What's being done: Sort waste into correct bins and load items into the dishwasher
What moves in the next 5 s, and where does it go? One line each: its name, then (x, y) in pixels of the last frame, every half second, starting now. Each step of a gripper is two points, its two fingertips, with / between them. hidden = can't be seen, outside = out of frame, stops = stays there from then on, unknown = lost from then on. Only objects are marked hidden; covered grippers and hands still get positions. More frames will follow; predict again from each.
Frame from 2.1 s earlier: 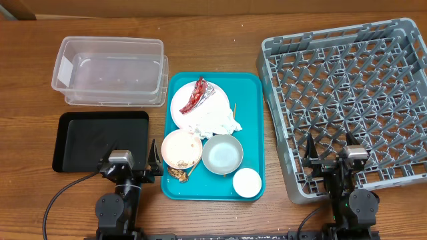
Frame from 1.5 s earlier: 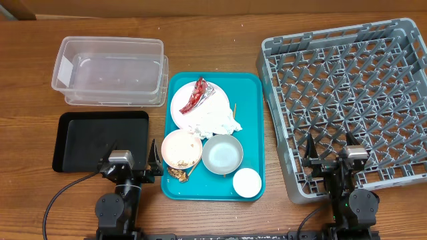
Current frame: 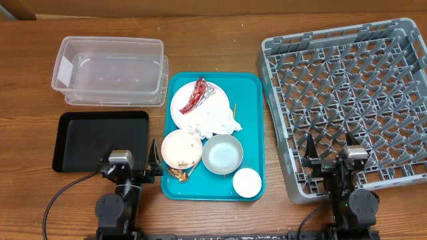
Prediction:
red foil wrapper: (197, 95) (197, 95) (197, 95) (197, 95) (197, 95) (198, 95) (198, 95) (195, 87) (191, 73) (141, 61) (130, 69)
robot's left gripper: (119, 142)/(154, 141) (119, 142)/(153, 140) (121, 147)/(155, 144) (126, 140)/(161, 136) (131, 132)/(165, 127) (156, 105)/(188, 109) (177, 96)/(198, 103) (186, 107)/(195, 110) (186, 95)/(186, 95) (128, 65)/(138, 64) (162, 80)/(185, 80)
robot's right gripper: (309, 135)/(345, 133) (310, 135)/(344, 134) (317, 136)/(351, 138) (312, 131)/(346, 138) (303, 146)/(336, 156) (311, 123)/(347, 133) (312, 128)/(349, 138) (312, 129)/(349, 139) (312, 131)/(349, 141) stops

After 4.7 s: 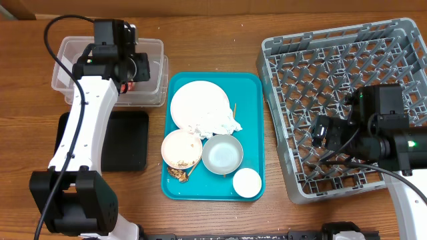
crumpled white napkin: (214, 123) (214, 123) (191, 103) (168, 83) (144, 75) (135, 77) stops
robot's left gripper: (133, 69)/(148, 68) (180, 89)/(203, 92) (205, 120)/(219, 124) (189, 94)/(189, 94) (121, 58)/(129, 57) (119, 75)/(144, 70) (135, 91)/(164, 85) (162, 110)/(192, 109) (199, 148)/(228, 158) (221, 170)/(240, 181) (231, 180)/(234, 181)

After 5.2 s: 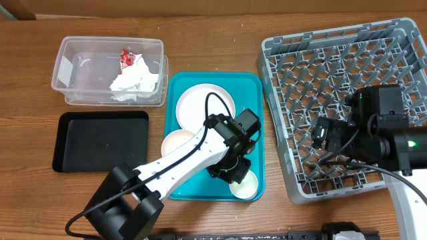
white cup: (244, 185) (248, 155) (244, 84) (260, 92) (264, 95) (276, 94) (310, 91) (343, 88) (402, 113) (408, 136) (399, 141)
robot's left gripper: (232, 181)/(232, 181) (234, 150)/(235, 150) (228, 86)/(228, 86) (250, 96)/(250, 96) (252, 97)/(252, 97) (252, 97)/(252, 97) (250, 99)/(251, 97) (190, 110)/(199, 108) (131, 102)/(144, 99) stops
robot's right gripper: (312, 134)/(349, 144) (330, 112)/(364, 130) (290, 107)/(303, 103) (273, 107)/(278, 98) (264, 109)/(266, 102) (264, 106)/(265, 95) (264, 104)/(266, 97) (293, 101)/(306, 106) (396, 103)/(413, 120) (407, 126)/(422, 143) (396, 128)/(415, 149)

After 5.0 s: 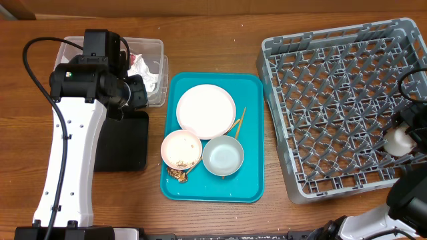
grey bowl: (223, 155) (223, 155) (223, 155) (223, 155) (226, 158) (255, 101) (303, 80) (354, 72) (405, 65) hidden (373, 83)
robot's right gripper: (396, 128)/(415, 149) (383, 114)/(402, 137) (280, 106)/(305, 110) (233, 150)/(254, 148) (244, 160)/(245, 160) (268, 111)/(268, 111) (376, 45)/(376, 45) (426, 58)/(426, 58) (409, 78)/(410, 79) (373, 88)/(392, 93) (331, 69)/(363, 84)

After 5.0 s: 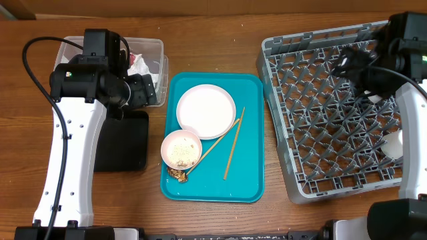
pink bowl: (181, 149) (181, 149) (182, 149) (182, 148) (174, 141) (145, 125) (133, 119) (132, 120) (132, 122) (127, 121) (120, 119)
white rice: (182, 153) (182, 153) (182, 153) (183, 153) (175, 146) (144, 130) (130, 128) (127, 134) (125, 140) stops
robot's left gripper: (121, 105)/(153, 96) (157, 125)/(188, 124) (188, 153)/(213, 157) (201, 152)/(202, 152) (198, 147)/(198, 147) (164, 119)/(165, 119) (130, 116)/(130, 116) (129, 115)/(129, 115) (128, 116)/(128, 116) (117, 111)/(117, 111) (116, 112)/(116, 112)
robot's right gripper: (331, 69)/(363, 84) (311, 93)/(342, 109) stops

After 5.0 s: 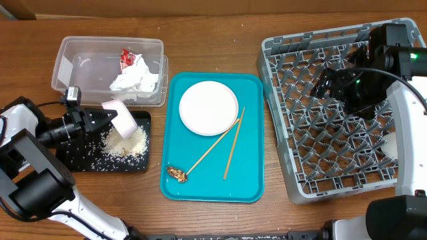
pink bowl: (120, 119) (149, 119) (177, 119) (200, 132) (222, 149) (223, 149) (223, 149) (222, 149) (233, 131) (250, 103) (260, 85)
robot's left gripper: (116, 112)/(116, 112) (121, 110)/(121, 110) (188, 118)/(188, 118) (236, 151)/(236, 151) (227, 153)/(242, 161) (191, 121)/(210, 123) (140, 117)/(166, 110) (140, 118)/(169, 109) stops
robot's right gripper: (311, 95)/(343, 110) (311, 95)/(343, 110) (312, 96)/(344, 111) (312, 96)/(344, 111) (312, 96)/(344, 112) (300, 101)/(333, 113) (244, 130)/(272, 128) (235, 157)/(250, 156) (242, 160)/(246, 160) (255, 147)/(255, 147) (330, 61)/(330, 61)

